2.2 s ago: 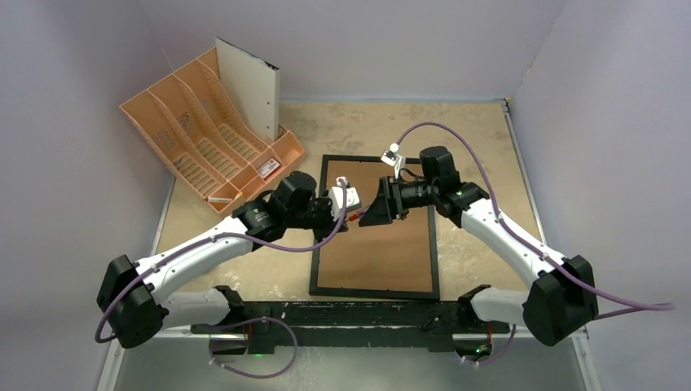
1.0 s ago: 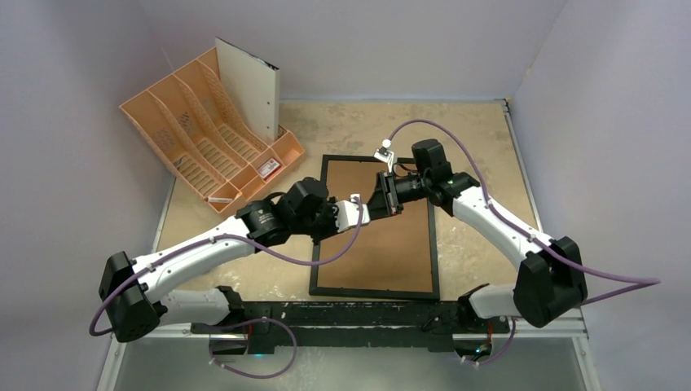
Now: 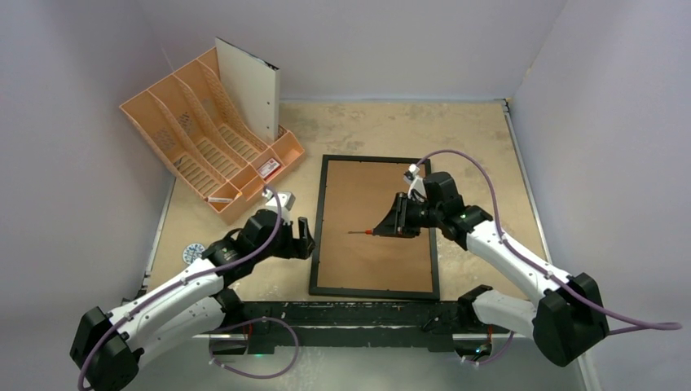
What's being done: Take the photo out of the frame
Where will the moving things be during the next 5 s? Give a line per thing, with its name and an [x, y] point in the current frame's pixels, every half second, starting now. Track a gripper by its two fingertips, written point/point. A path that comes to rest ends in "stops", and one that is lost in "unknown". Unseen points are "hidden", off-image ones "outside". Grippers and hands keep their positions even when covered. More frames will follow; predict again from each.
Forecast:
red and blue screwdriver: [374, 232] [369, 246] [358, 254] [351, 255] [348, 257] [347, 257] [347, 257] [346, 258] [344, 257] [339, 255] [333, 254]
robot's left gripper: [291, 240]/[315, 243] [294, 261]/[313, 261] [301, 274]/[315, 275] [306, 274]/[317, 276] stops
robot's right gripper: [375, 231]/[378, 232] [371, 246]/[374, 246] [359, 253]/[362, 253] [353, 255]/[356, 255] [349, 258]/[352, 258] [349, 256]/[352, 256] [348, 256]/[351, 257] [347, 257]/[350, 257] [346, 257]/[349, 257] [338, 254]/[343, 254] [329, 253]/[334, 253]

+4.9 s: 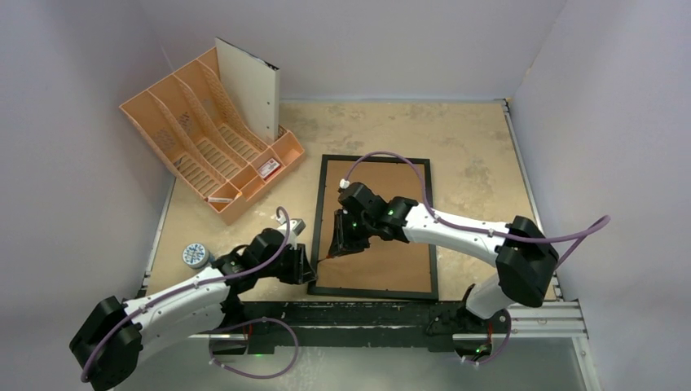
red and blue screwdriver: [334, 254] [330, 254] [331, 250] [345, 231] [359, 221] [361, 223] [358, 222] stops
robot's left gripper: [311, 275]/[317, 276] [310, 275]/[316, 276] [310, 275]/[316, 276] [312, 275]/[318, 276] [318, 281]/[323, 282] [308, 259]/[326, 264] [309, 246]/[327, 249] [314, 250]/[325, 251] [318, 249]/[327, 251] stops
robot's right gripper: [330, 253]/[335, 253] [325, 252]/[331, 252] [326, 250]/[332, 250] [343, 230]/[348, 231] [357, 217]/[361, 217] [361, 220]/[364, 220] [358, 219]/[361, 220] stops

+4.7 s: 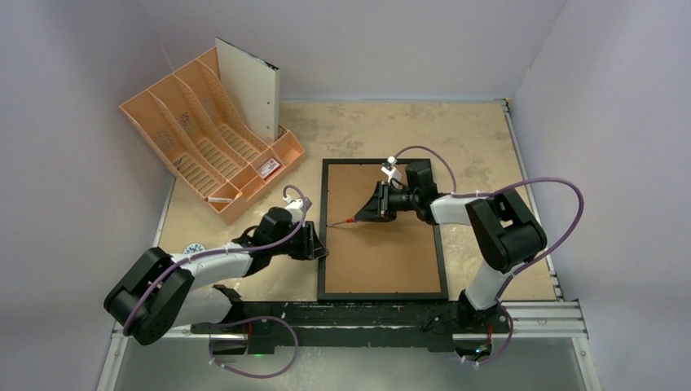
red and blue screwdriver: [355, 219] [355, 221] [353, 220] [348, 215] [343, 213] [338, 213] [341, 214] [347, 211] [355, 203] stops
robot's right gripper: [356, 217]/[358, 218] [355, 219]/[357, 220] [353, 217]/[356, 218] [347, 210]/[351, 211] [341, 206]/[345, 206] [334, 209]/[339, 209] [334, 212]/[339, 212] [346, 205]/[351, 206] [358, 198]/[362, 200] [360, 195]/[364, 197] [357, 192]/[361, 193]

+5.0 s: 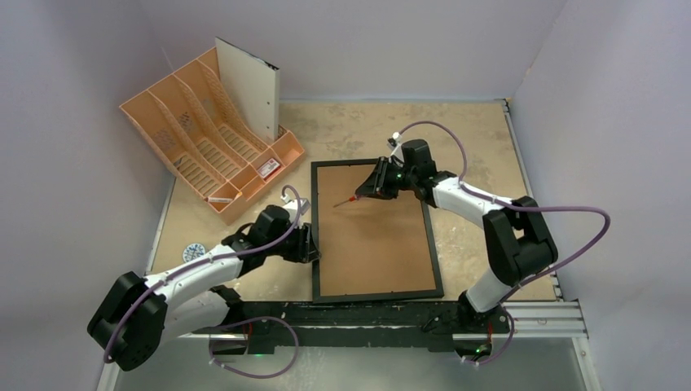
red and blue screwdriver: [357, 198] [353, 193] [349, 189] [346, 187] [346, 186] stops
robot's left gripper: [311, 252]/[320, 254] [307, 233]/[321, 234] [304, 216]/[317, 215] [308, 211]/[316, 210] stops
robot's right gripper: [357, 192]/[361, 193] [355, 186]/[358, 187] [348, 180]/[351, 182] [346, 181]/[348, 182] [346, 180]/[348, 181] [347, 178]/[349, 179] [347, 179]/[349, 180] [346, 179]/[348, 180] [344, 178]/[347, 180] stops

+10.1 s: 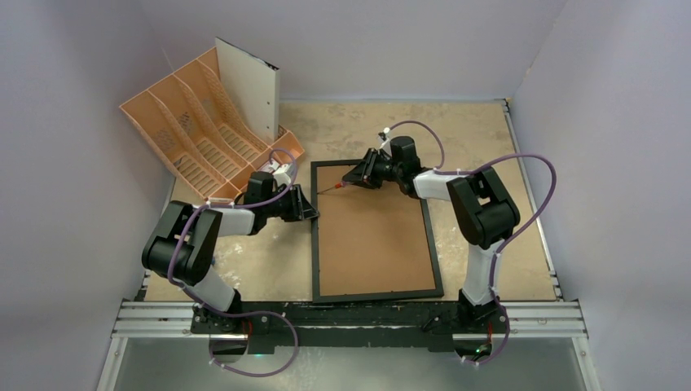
red and blue screwdriver: [342, 185] [338, 178] [331, 175] [329, 178] [340, 182] [342, 180] [341, 179] [348, 177] [342, 181] stops
robot's right gripper: [343, 180]/[346, 182] [336, 173]/[340, 174] [327, 168]/[332, 169] [326, 170]/[331, 171] [344, 176]/[348, 178] [340, 169]/[344, 171] [345, 171]/[348, 173] [348, 170]/[351, 172] [342, 174]/[345, 176] stops

